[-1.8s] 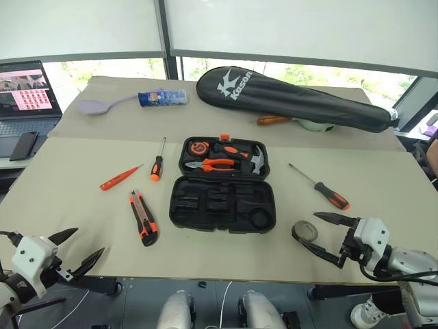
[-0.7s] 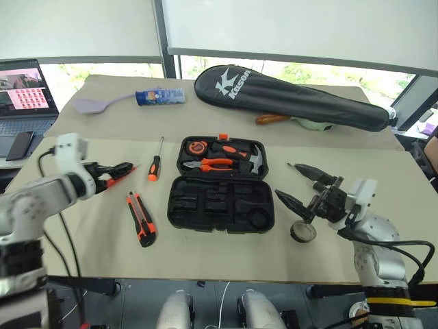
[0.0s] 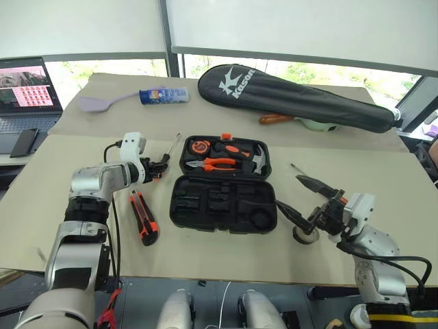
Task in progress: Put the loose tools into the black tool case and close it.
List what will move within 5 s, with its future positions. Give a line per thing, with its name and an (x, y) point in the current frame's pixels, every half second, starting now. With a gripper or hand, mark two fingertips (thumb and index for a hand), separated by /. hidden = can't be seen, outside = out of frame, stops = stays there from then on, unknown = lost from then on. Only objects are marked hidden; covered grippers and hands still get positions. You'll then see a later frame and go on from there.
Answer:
small black and orange screwdriver: (166, 158) (176, 149) (191, 162) (206, 175) (216, 183) stops
large black and orange screwdriver: (325, 191) (325, 191) (325, 191) (325, 191) (325, 191) (325, 191) (325, 191) (325, 191) (325, 191) (323, 179) (276, 180)
black smartphone: (24, 146) (34, 138) (33, 139) (31, 140) (31, 139) (31, 138) (23, 140) (14, 148) (10, 156) (10, 161) (14, 162)
left gripper: (166, 163)/(166, 167) (170, 154)/(171, 162) (189, 163)/(190, 170) (209, 173)/(208, 178) (221, 179)/(219, 184) (224, 180)/(219, 187) (192, 177)/(198, 198) (161, 187)/(171, 217) (167, 193)/(175, 225) (169, 195)/(177, 228) (156, 202)/(166, 232)
right gripper: (296, 176)/(275, 200) (324, 184)/(303, 212) (317, 185)/(300, 214) (310, 186)/(296, 215) (306, 186)/(294, 215) (307, 185)/(294, 213) (357, 210)/(335, 231) (382, 205)/(358, 223) (357, 188)/(338, 205) (336, 179)/(326, 190) (283, 179)/(279, 188)
human hand: outside outside outside outside (23, 142)/(31, 146) (31, 140)/(37, 144) (31, 144)/(32, 152) (19, 154)/(22, 163) (11, 164)/(17, 170) (6, 167)/(17, 172) (7, 162)/(22, 170)

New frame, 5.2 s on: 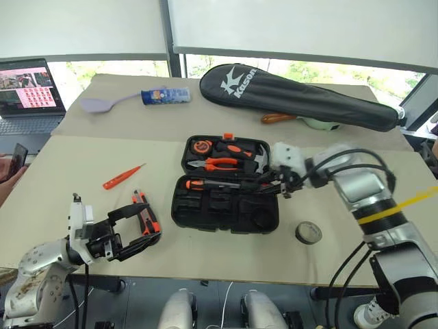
large black and orange screwdriver: (245, 186) (241, 190) (236, 195) (235, 195) (231, 196) (231, 197) (234, 196) stops
orange voltage tester pen: (120, 178) (120, 178) (120, 178) (120, 178) (120, 178) (120, 178) (120, 178) (121, 178) (123, 178) (136, 166) (198, 195)
black smartphone: (17, 161) (16, 161) (14, 161) (13, 161) (11, 163) (10, 161) (14, 156) (12, 155) (10, 156) (8, 158) (7, 162)
left gripper: (149, 205)/(162, 233) (150, 205)/(164, 233) (151, 205)/(166, 233) (152, 201)/(167, 227) (149, 204)/(165, 231) (118, 197)/(138, 216) (72, 185)/(98, 192) (84, 168)/(105, 172) (113, 172)/(123, 177) (137, 160)/(140, 168) (192, 194)/(192, 199)
right gripper: (251, 182)/(248, 192) (247, 185)/(243, 195) (243, 188)/(238, 197) (237, 187)/(232, 196) (230, 188)/(226, 195) (245, 181)/(239, 195) (277, 168)/(266, 193) (289, 159)/(274, 190) (292, 162)/(274, 191) (300, 167)/(283, 198) (294, 178)/(281, 210)
human hand: (10, 158)/(27, 167) (8, 160)/(25, 168) (7, 163)/(23, 169) (6, 163)/(23, 167) (3, 166)/(19, 170) (3, 164)/(17, 169) (6, 153)/(20, 164) (3, 153)/(15, 164) (3, 155)/(15, 163) (4, 156)/(10, 173) (1, 172)/(9, 186)

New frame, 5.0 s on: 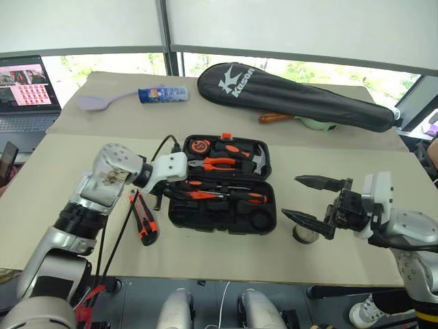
orange voltage tester pen: (198, 195) (202, 198) (208, 197) (205, 198) stops
black smartphone: (7, 162) (4, 161) (5, 154) (20, 144) (34, 141) (34, 141) (38, 142) (39, 142) (34, 143) stops
left gripper: (192, 194)/(192, 199) (198, 197)/(198, 202) (203, 196)/(203, 202) (203, 192)/(202, 206) (205, 186)/(201, 211) (202, 197)/(201, 202) (204, 197)/(203, 202) (191, 195)/(194, 204) (132, 193)/(151, 215) (92, 231)/(120, 239) (131, 222)/(158, 222)
right gripper: (294, 178)/(281, 210) (293, 193)/(281, 225) (293, 193)/(281, 225) (293, 192)/(281, 224) (292, 192)/(281, 223) (294, 187)/(281, 217) (293, 190)/(279, 219) (296, 193)/(282, 222) (308, 199)/(297, 232) (301, 204)/(295, 240) (288, 192)/(283, 228)
human hand: (1, 172)/(9, 186) (12, 175)/(14, 181) (14, 163)/(14, 171) (25, 149)/(24, 159) (34, 140)/(32, 151) outside outside outside outside outside outside

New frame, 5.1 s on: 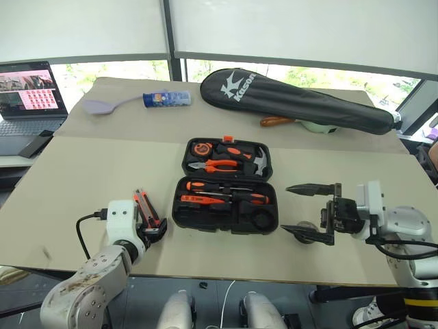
orange and black utility knife: (148, 216) (141, 209) (162, 205) (202, 216) (210, 217) (211, 217) (213, 217) (211, 218) stops
left gripper: (139, 221)/(166, 219) (134, 217)/(150, 217) (149, 209)/(159, 214) (186, 213)/(188, 225) (195, 210)/(197, 225) (204, 195)/(206, 223) (202, 203)/(201, 212) (205, 210)/(204, 215) (206, 211)/(204, 215) (198, 211)/(197, 215) (189, 211)/(188, 214)
right gripper: (285, 189)/(281, 226) (282, 191)/(276, 227) (294, 196)/(286, 231) (305, 199)/(294, 234) (303, 199)/(290, 232) (300, 197)/(288, 229) (302, 200)/(289, 232) (302, 200)/(289, 231) stops

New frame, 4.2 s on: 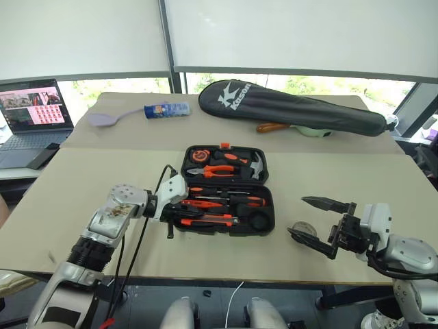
roll of black tape: (305, 232) (305, 232) (305, 232) (305, 232) (305, 232) (305, 232) (305, 232) (306, 232) (311, 235) (307, 234) (276, 220)
left gripper: (204, 211)/(203, 215) (194, 211)/(193, 215) (185, 211)/(184, 214) (192, 208)/(190, 211) (194, 209)/(192, 213) (192, 204)/(191, 209) (176, 207)/(178, 226) (166, 215)/(172, 249) (180, 217)/(185, 254) (190, 220)/(195, 259) (190, 218)/(197, 256)
right gripper: (301, 198)/(287, 228) (300, 199)/(286, 229) (299, 200)/(285, 230) (298, 201)/(285, 231) (298, 200)/(285, 230) (310, 201)/(294, 231) (368, 241)/(344, 264) (398, 263)/(371, 283) (344, 249)/(329, 263) (303, 238)/(298, 243) (273, 224)/(267, 231)

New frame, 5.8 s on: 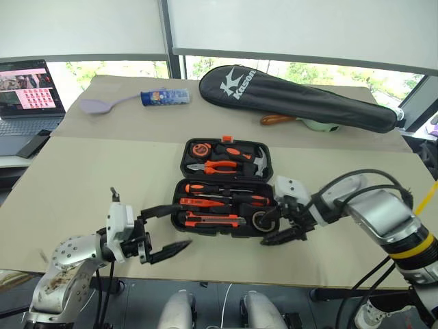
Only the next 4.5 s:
small black and orange screwdriver: (214, 188) (214, 188) (213, 192) (212, 204) (213, 211) (213, 211) (211, 209) (209, 205) (206, 189) hidden
large black and orange screwdriver: (237, 199) (237, 199) (237, 202) (240, 215) (241, 222) (241, 222) (239, 219) (235, 214) (232, 197) hidden
orange voltage tester pen: (203, 202) (203, 202) (202, 205) (202, 220) (203, 228) (203, 228) (201, 225) (198, 220) (196, 205) hidden
orange and black utility knife: (213, 220) (213, 220) (211, 224) (211, 240) (213, 248) (213, 248) (211, 244) (208, 238) (207, 223) hidden
roll of black tape: (264, 221) (264, 221) (262, 226) (266, 241) (269, 249) (269, 249) (267, 245) (263, 238) (259, 219) hidden
black tool case: (226, 188) (226, 188) (225, 192) (226, 205) (227, 212) (227, 212) (225, 208) (222, 201) (219, 178) (217, 204)
left gripper: (185, 206)/(192, 241) (160, 170)/(166, 175) (179, 177)/(180, 180) (175, 188)/(177, 190) (162, 178)/(175, 182) (172, 176)/(183, 179) (180, 179)/(185, 182) (175, 176)/(179, 179) (164, 164)/(167, 167) (136, 191)/(146, 200)
right gripper: (261, 220)/(261, 243) (281, 173)/(277, 184) (269, 184)/(269, 187) (270, 195)/(268, 198) (283, 182)/(273, 189) (276, 176)/(267, 183) (266, 179)/(262, 183) (266, 177)/(262, 181) (269, 160)/(266, 165) (282, 182)/(276, 195)

